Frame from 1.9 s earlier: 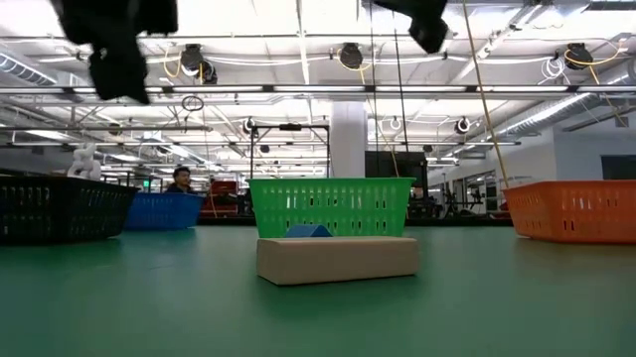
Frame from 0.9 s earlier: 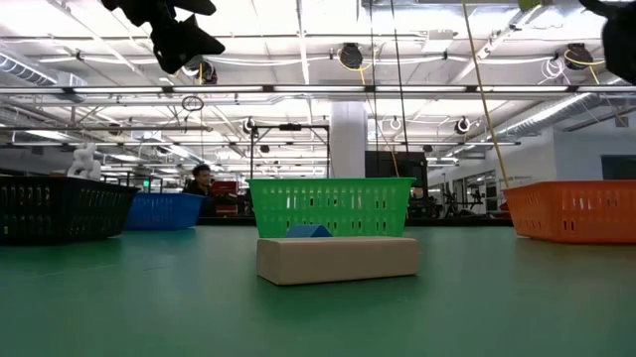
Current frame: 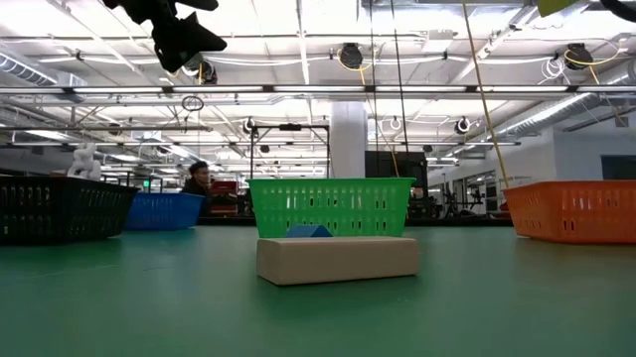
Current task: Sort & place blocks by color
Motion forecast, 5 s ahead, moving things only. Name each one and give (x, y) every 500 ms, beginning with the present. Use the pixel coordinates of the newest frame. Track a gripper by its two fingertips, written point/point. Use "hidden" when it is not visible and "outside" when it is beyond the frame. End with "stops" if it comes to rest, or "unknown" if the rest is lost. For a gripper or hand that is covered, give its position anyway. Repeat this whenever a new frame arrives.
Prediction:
long wooden plank: hidden hidden hidden hidden hidden hidden (578, 120) (594, 144) (614, 176) hidden hidden
robot's left gripper: (226, 48)/(217, 11) (226, 48)/(216, 12) (226, 48)/(216, 12) (225, 50)/(215, 14) (225, 50)/(214, 15) (226, 49)/(214, 16) (233, 58)/(228, 31) (241, 63)/(238, 42) (241, 64)/(239, 43) (241, 64)/(240, 43) (238, 68)/(236, 46)
robot's right gripper: outside outside outside outside outside outside/(538, 10) (542, 89)/(539, 97) (579, 129)/(576, 133) (619, 156)/(614, 161) (541, 130)/(544, 140) outside/(462, 14)

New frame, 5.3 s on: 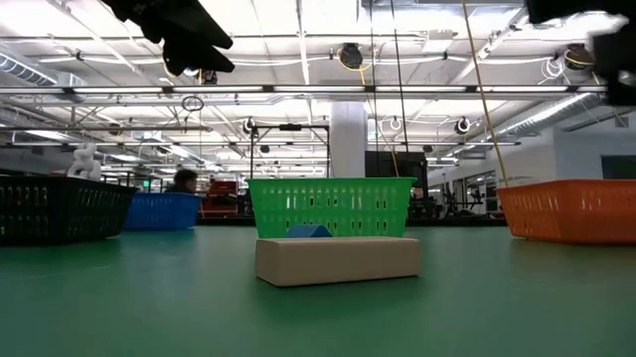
light green block: hidden hidden hidden hidden hidden hidden (478, 56) (353, 13) (322, 34) (313, 29) (310, 16)
robot's left gripper: (234, 70)/(232, 49) (234, 71)/(231, 50) (235, 69)/(230, 51) (235, 69)/(230, 52) (235, 70)/(230, 52) (238, 65)/(233, 47) (258, 36)/(255, 15) (301, 21)/(296, 22) (311, 21)/(307, 25) (311, 19)/(306, 22) (317, 14)/(313, 18)
robot's right gripper: outside/(550, 46) outside outside outside outside outside (448, 67)/(449, 74) (342, 17)/(342, 23) (322, 29)/(321, 36) (306, 12)/(306, 20) (304, 3)/(304, 12)

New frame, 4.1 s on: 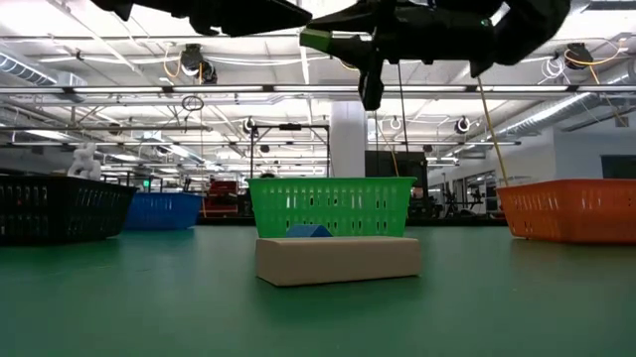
green basket: (331, 209) (331, 209) (331, 209) (331, 209) (331, 209) (331, 209) (331, 209) (331, 209) (338, 208) (364, 204) (386, 207)
light green block: (316, 39) (313, 26) (309, 14) (307, 23) (252, 63) (138, 109) hidden hidden hidden hidden hidden
robot's left gripper: (312, 18)/(307, 22) (312, 15)/(307, 19) (321, 14)/(319, 18) (320, 23)/(317, 24) (286, 57)/(284, 55) (130, 124)/(115, 113) (79, 169)/(57, 163) (90, 173)/(63, 169) (151, 153)/(135, 150) (169, 134)/(151, 126) (154, 129)/(130, 118)
robot's right gripper: (316, 29)/(316, 37) (305, 7)/(304, 15) (305, 4)/(304, 12) (306, 3)/(306, 29) (357, 59)/(363, 94) (358, 71)/(364, 104) (367, 46)/(367, 81) (347, 5)/(346, 52) (343, 133)/(337, 169) (349, 150)/(327, 178) outside/(359, 53)

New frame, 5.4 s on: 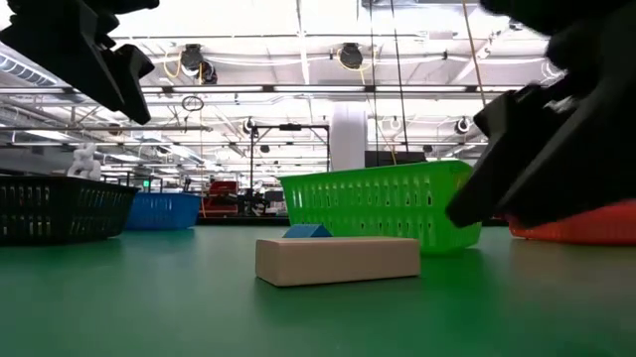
thick wooden block: (338, 261) (338, 261) (338, 261) (331, 260) (319, 259) (324, 204) (404, 112) (544, 113) (594, 136) hidden hidden
blue triangular block: (310, 247) (310, 247) (310, 247) (308, 247) (298, 249) (288, 250) stops
green basket: (385, 207) (369, 210) (366, 210) (363, 210) (358, 209) stops
robot's left gripper: (149, 123)/(123, 112) (147, 123)/(120, 111) (146, 124)/(121, 111) (145, 123)/(119, 110) (145, 124)/(119, 110) (145, 124)/(119, 111) (146, 123)/(120, 109) (150, 118)/(125, 103) (153, 114)/(131, 96) (172, 99)/(155, 74) (180, 105)/(168, 81)
robot's right gripper: (487, 159)/(447, 183) (416, 214)/(409, 205) (439, 144)/(415, 169) (376, 221)/(371, 222) (348, 211)/(339, 217) (347, 219)/(340, 224) (415, 31)/(394, 68) (553, 78)/(547, 92) (612, 130)/(613, 130) outside (582, 46)/(580, 111)

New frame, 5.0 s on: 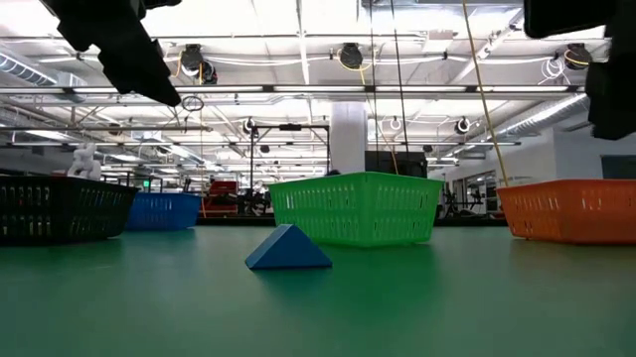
robot's right gripper: (582, 46)/(580, 111) outside (575, 85)/(602, 133) outside outside outside outside outside outside outside outside

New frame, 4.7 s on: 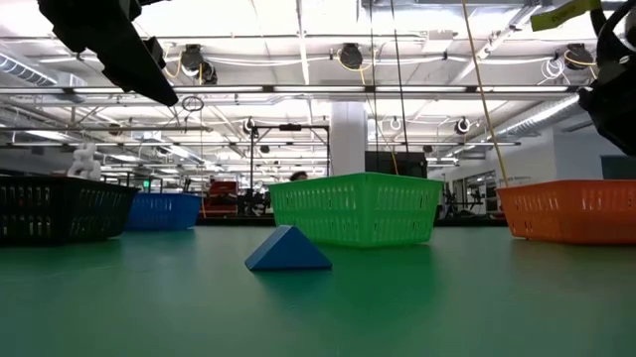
dark red block: hidden hidden hidden hidden hidden hidden (412, 21) (333, 33) (320, 29) (296, 43) (282, 52)
robot's left gripper: (177, 104)/(160, 83) (176, 106)/(159, 85) (173, 108)/(157, 88) (173, 109)/(156, 88) (173, 109)/(156, 88) (185, 99)/(171, 75) (256, 28)/outside (282, 21)/outside (287, 46)/(297, 24) (296, 52)/(306, 30) (298, 52)/(301, 45)
robot's right gripper: outside outside (626, 148)/outside outside outside (630, 180)/(601, 195) (390, 1)/(385, 21) (329, 34)/(334, 33) (318, 30)/(323, 25) (288, 42)/(293, 35) (282, 52)/(287, 44)

